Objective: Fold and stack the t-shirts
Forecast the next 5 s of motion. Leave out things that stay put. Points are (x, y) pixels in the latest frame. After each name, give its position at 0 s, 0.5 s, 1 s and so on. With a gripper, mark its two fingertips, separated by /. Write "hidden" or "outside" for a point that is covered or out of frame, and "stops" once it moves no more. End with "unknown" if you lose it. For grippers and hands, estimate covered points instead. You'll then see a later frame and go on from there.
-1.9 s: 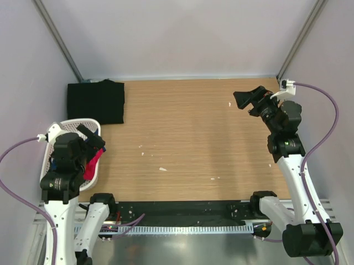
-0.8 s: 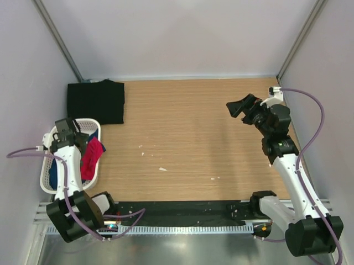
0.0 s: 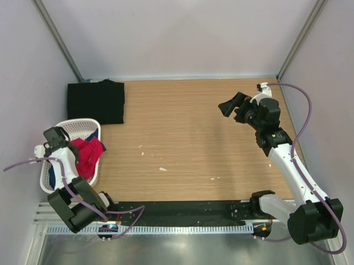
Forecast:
red t-shirt: (85, 156) (121, 123) (169, 102) (203, 139) (199, 142) (198, 143) (198, 143) (194, 142) (192, 142) (192, 142) (191, 106)
robot's left gripper: (75, 159)/(75, 158) (71, 87)/(72, 86) (179, 71)/(179, 71) (166, 136)/(166, 136) (155, 149)/(172, 144) (172, 157)/(181, 154) (178, 152)/(178, 152) (155, 123)/(155, 123) (141, 135)/(141, 135) (135, 134)/(135, 134) (116, 77)/(116, 77)
robot's right gripper: (220, 105)/(234, 110) (226, 103)/(242, 110) (253, 110)/(270, 123) (233, 122)/(252, 128) (225, 136)/(242, 142) (232, 133)/(247, 139) (242, 132)/(254, 139) (241, 136)/(251, 143) (240, 122)/(251, 127) (247, 128)/(247, 128) (266, 71)/(266, 71)

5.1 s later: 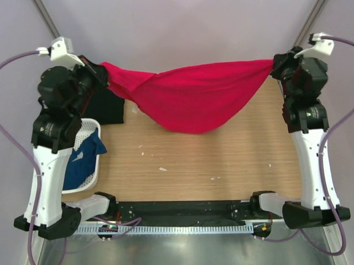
red t-shirt: (191, 93) (181, 92) (183, 100) (185, 109) (187, 89) (191, 93) (190, 139) (186, 149) (187, 139) (189, 133) (189, 135)
robot's left gripper: (107, 66)/(107, 66) (67, 59)/(67, 59) (73, 44)/(73, 44) (132, 60)/(132, 60) (133, 47)/(133, 47) (85, 58)/(86, 58) (79, 76)/(79, 76) (133, 80)/(133, 80) (148, 82)/(148, 82) (149, 82)/(149, 82) (152, 89)/(152, 89)
robot's right gripper: (278, 56)/(278, 56) (297, 53)/(297, 54) (308, 58)/(309, 58) (263, 71)/(263, 71) (264, 57)/(264, 57) (332, 68)/(332, 68) (320, 76)/(320, 76) (270, 95)/(270, 95) (252, 94)/(252, 94) stops

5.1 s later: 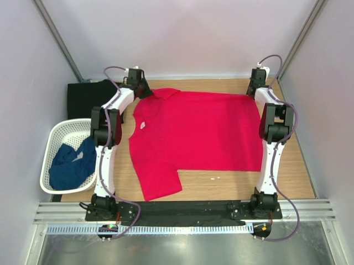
robot's left gripper: (152, 94)/(152, 94) (151, 103)/(155, 100) (149, 104)/(154, 101) (150, 103)/(152, 102) (152, 101)/(152, 101) (155, 100)/(155, 100) (155, 101)/(155, 101) (154, 94)/(154, 94) (153, 87)/(153, 87) (151, 91)/(151, 91) (148, 100)/(148, 100)

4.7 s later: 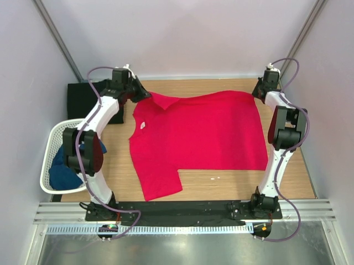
red t-shirt: (191, 136) (191, 140) (191, 142) stops
robot's left gripper: (150, 95)/(150, 95) (147, 103)/(147, 103) (145, 111)/(145, 111) (144, 116)/(145, 116) (144, 123)/(145, 123) (144, 124)/(144, 124) (144, 127)/(144, 127) (148, 136)/(148, 135) (138, 131)/(153, 121) (140, 130)/(154, 120) (137, 127)/(150, 118)
robot's right gripper: (256, 94)/(256, 94) (259, 98)/(259, 98) (260, 103)/(260, 103) (260, 108)/(260, 108) (261, 109)/(261, 109) (261, 110)/(261, 110) (261, 111)/(261, 111) (262, 109)/(262, 109) (257, 105)/(270, 108) (257, 105)/(265, 109) (257, 120)/(258, 120)

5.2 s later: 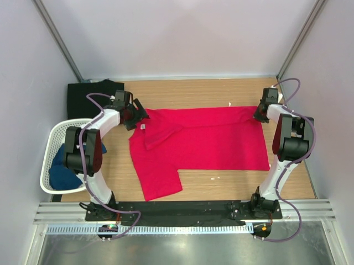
robot's left gripper: (138, 126)/(149, 118) (138, 118)/(145, 112) (138, 116)/(143, 112) (142, 114)/(142, 114) (140, 115)/(141, 115) (140, 122)/(140, 122) (140, 127)/(140, 127) (135, 125)/(144, 116) (142, 141)/(153, 132) (144, 147)/(152, 139) (149, 143)/(149, 143)
robot's right gripper: (258, 119)/(259, 120) (239, 93)/(246, 94) (202, 110)/(209, 110) (205, 113)/(212, 114) (206, 114)/(213, 114) (207, 115)/(213, 116) (207, 115)/(214, 116) (205, 116)/(212, 116) (203, 110)/(210, 110) (189, 124)/(196, 124) (178, 129)/(185, 129)

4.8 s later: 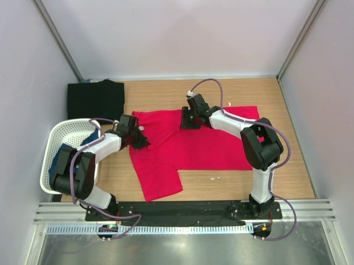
robot's left gripper: (149, 144)/(149, 144) (148, 133)/(148, 132) (148, 141)/(148, 140) (145, 143)/(145, 143) (146, 143)/(146, 143) (146, 143)/(146, 143) (145, 144)/(146, 143) (145, 147)/(145, 147) (144, 153)/(145, 152) (127, 118)/(135, 108) (132, 123)/(138, 118)
robot's right gripper: (181, 128)/(187, 128) (178, 134)/(185, 134) (175, 135)/(182, 135) (168, 144)/(175, 144) (169, 142)/(174, 142) (169, 141)/(169, 141) (171, 138)/(171, 138) (176, 142)/(176, 142) (179, 148)/(180, 148) (181, 130)/(190, 129) (193, 121)/(202, 121)

